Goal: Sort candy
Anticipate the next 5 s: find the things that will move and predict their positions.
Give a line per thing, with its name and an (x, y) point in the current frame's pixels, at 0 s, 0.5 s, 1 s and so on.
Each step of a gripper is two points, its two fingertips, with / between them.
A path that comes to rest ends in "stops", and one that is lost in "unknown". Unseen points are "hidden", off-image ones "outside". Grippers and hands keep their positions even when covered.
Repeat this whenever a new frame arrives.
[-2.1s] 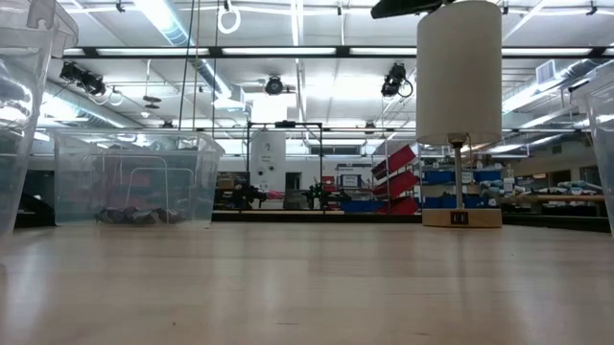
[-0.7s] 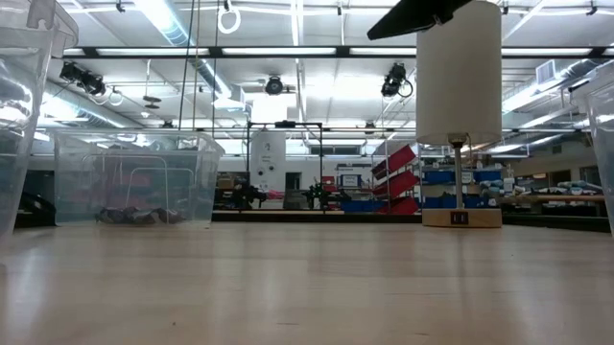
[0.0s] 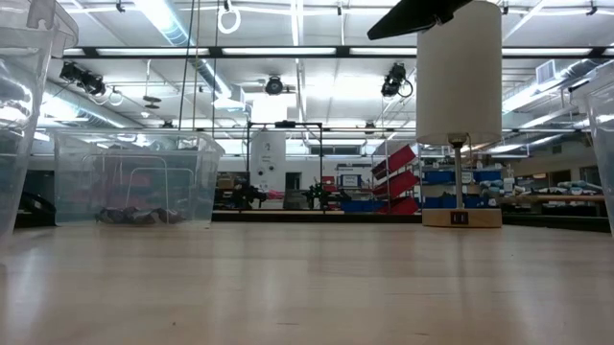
clear bin with red candy packets: (21, 125) (21, 125) (21, 125) (21, 125) (21, 125) (21, 125) (21, 125) (21, 125) (24, 126) (33, 128) (59, 133)
robot's left gripper: outside outside outside outside outside outside outside (37, 50)/(37, 50) outside (14, 51)/(13, 51) (110, 80)/(110, 80)

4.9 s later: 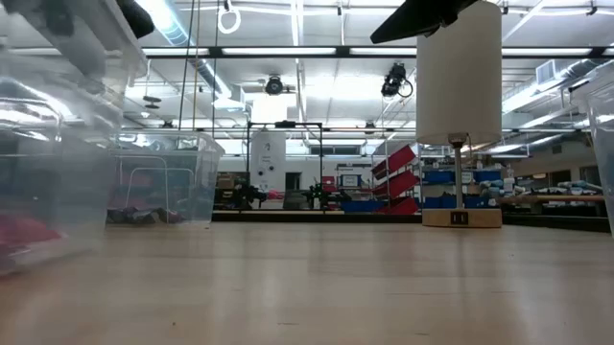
clear bin with red candy packets: (56, 132) (72, 135) (86, 138) (91, 139) (96, 139) (96, 139) (100, 139) (113, 139) (143, 141) (182, 143) (189, 142)
robot's left gripper: (97, 75)/(97, 75) (160, 93)/(160, 93) (202, 92)/(202, 92) (197, 18)/(197, 18) outside outside outside outside (18, 101)/(18, 101) (83, 124)/(83, 124) (59, 128)/(59, 128)
robot's right gripper: (373, 40)/(373, 40) (373, 41)/(373, 41) (379, 50)/(379, 50) (379, 51)/(379, 51) (375, 59)/(375, 59) (354, 61)/(354, 61) (313, 82)/(313, 82) (291, 126)/(291, 126) (289, 121)/(289, 121) (293, 127)/(293, 127) (297, 121)/(297, 121)

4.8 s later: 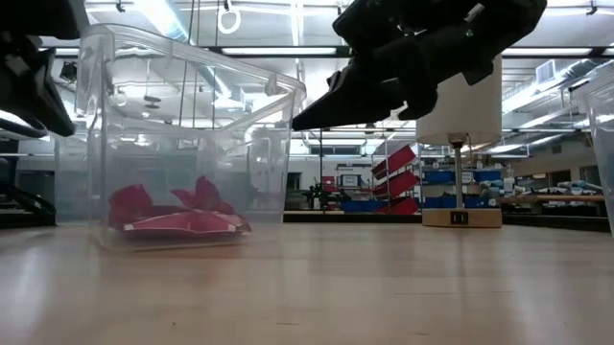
clear bin with red candy packets: (189, 143) (188, 142) (226, 145) (226, 148) (220, 145) (213, 143) stops
robot's left gripper: (74, 129)/(74, 129) (80, 117)/(80, 117) (138, 111)/(138, 111) (151, 119)/(151, 119) (153, 123)/(153, 123) (128, 132)/(128, 132) (137, 72)/(137, 72) (160, 48)/(160, 48) (168, 59)/(168, 59) (191, 74)/(191, 74) (198, 99)/(198, 99)
robot's right gripper: (295, 125)/(295, 125) (310, 148)/(310, 148) (312, 141)/(312, 141) (314, 137)/(314, 137) (317, 134)/(317, 134) (324, 141)/(324, 141) (343, 118)/(343, 118) stops

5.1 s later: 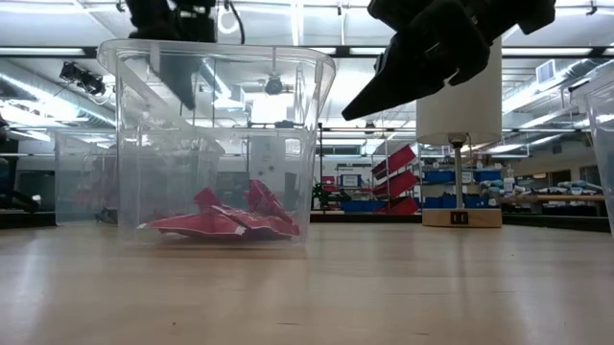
clear bin with red candy packets: (215, 142) (215, 142) (215, 142) (215, 142) (217, 141) (225, 140) (235, 139) (241, 138) stops
clear bin with dark candies: (135, 177) (135, 177) (136, 177) (135, 176) (133, 175) (133, 171) (132, 165) (124, 159) stops
robot's left gripper: (193, 108)/(193, 108) (194, 135)/(194, 135) (198, 136)/(198, 136) (182, 141)/(182, 141) (164, 139)/(164, 139) (157, 133)/(157, 133) (134, 121)/(134, 121) (100, 108)/(100, 108) (80, 90)/(80, 90) (147, 81)/(147, 81) (191, 84)/(191, 84)

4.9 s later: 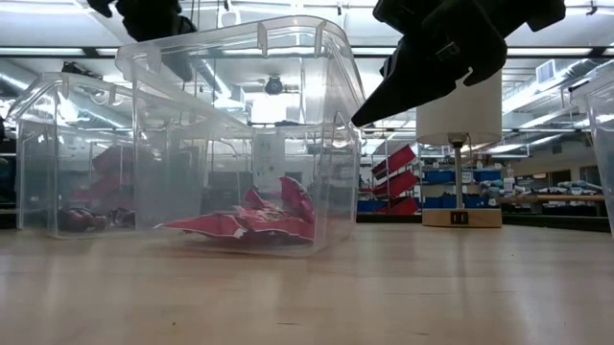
clear bin with dark candies: (126, 159) (113, 157) (101, 154) (88, 151) (84, 151) (79, 151) (75, 150) (88, 156) (102, 161) (114, 164) (123, 165)
robot's left gripper: (190, 81)/(190, 81) (187, 114)/(187, 114) (170, 107)/(170, 107) (96, 88)/(96, 88) (41, 65)/(41, 65) outside outside outside (47, 77)/(47, 77) (81, 93)/(81, 93) (108, 96)/(108, 96)

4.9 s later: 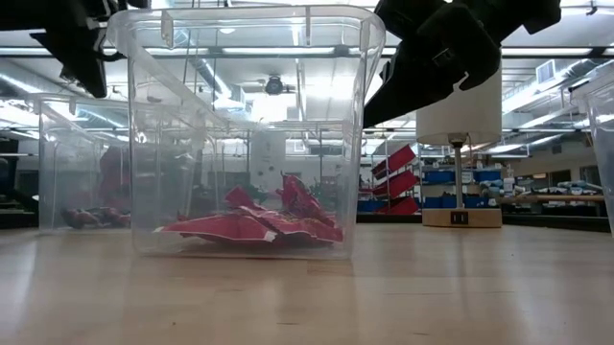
robot's left gripper: (103, 95)/(103, 95) (112, 111)/(112, 111) (152, 56)/(152, 56) (131, 84)/(131, 84) (133, 106)/(133, 106) (114, 112)/(114, 112) (106, 112)/(106, 112) (117, 109)/(117, 109) (116, 111)/(116, 111) (125, 92)/(125, 92) (81, 103)/(81, 103)

